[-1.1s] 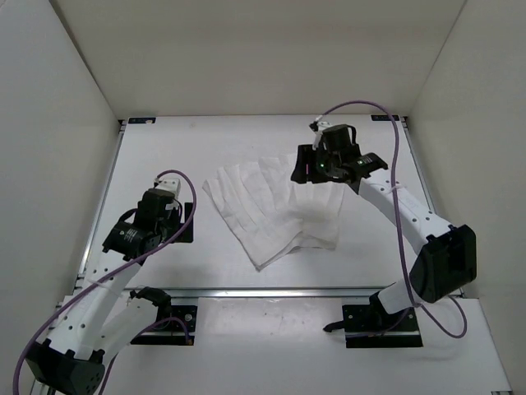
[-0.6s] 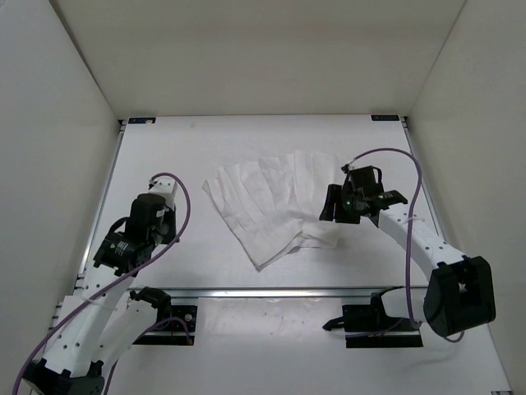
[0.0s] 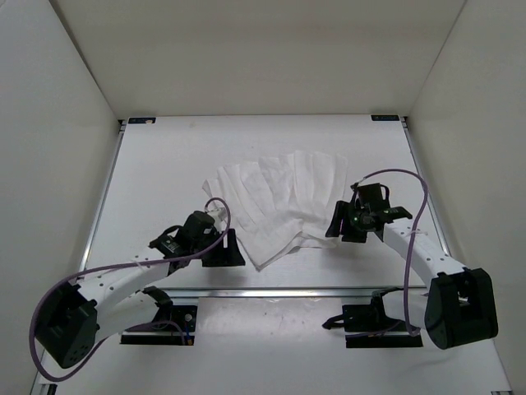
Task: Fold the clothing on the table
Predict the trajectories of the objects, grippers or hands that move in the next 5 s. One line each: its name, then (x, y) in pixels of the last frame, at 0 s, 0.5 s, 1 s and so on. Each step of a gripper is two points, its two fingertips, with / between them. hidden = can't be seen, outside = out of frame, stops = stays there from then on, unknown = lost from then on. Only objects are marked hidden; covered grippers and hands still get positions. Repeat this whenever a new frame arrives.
white pleated skirt: (278, 203) (278, 203) (281, 201) (278, 196) (266, 194) (262, 180) (257, 199) (262, 210) (269, 224) (271, 220) (273, 213)
left gripper: (245, 264)/(234, 230) (263, 267)/(250, 233) (255, 259)/(251, 249) (225, 212)/(223, 209) (209, 163)/(208, 160) (213, 163)/(211, 159) (217, 249)/(215, 245) (221, 263)/(219, 260) (218, 268)/(217, 264) (219, 240)/(210, 228) (220, 206)/(202, 187)
right gripper: (325, 236)/(343, 241) (325, 243)/(335, 245) (327, 242)/(332, 244) (331, 207)/(333, 210) (314, 154)/(317, 158) (283, 134)/(286, 137) (300, 216)/(303, 220) (309, 249)/(312, 253) (320, 264)/(323, 268) (322, 246)/(330, 251) (323, 221)/(336, 229)

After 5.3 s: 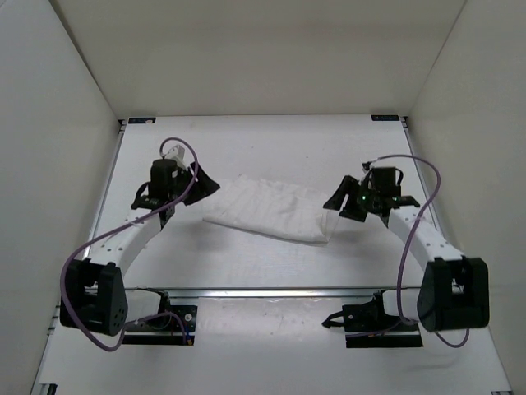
white pleated skirt: (275, 209) (275, 209) (276, 208) (274, 207) (272, 205) (264, 206) stops
left gripper: (220, 187)/(197, 162) (219, 218)/(203, 190) (217, 222)/(212, 213) (230, 227)/(227, 223) (246, 232)/(244, 229) (247, 233)/(244, 230) (244, 236)/(241, 232) (231, 225)/(228, 222) (227, 226)/(222, 221) (224, 220)/(200, 194) (225, 229)/(203, 199)
right gripper: (323, 207)/(339, 216) (315, 237)/(330, 248) (318, 238)/(325, 245) (306, 219)/(310, 223) (288, 194)/(292, 197) (249, 228)/(252, 230) (236, 221)/(239, 223) (244, 215)/(247, 217) (255, 202)/(259, 204) (256, 215)/(260, 217) (336, 193)/(345, 202)

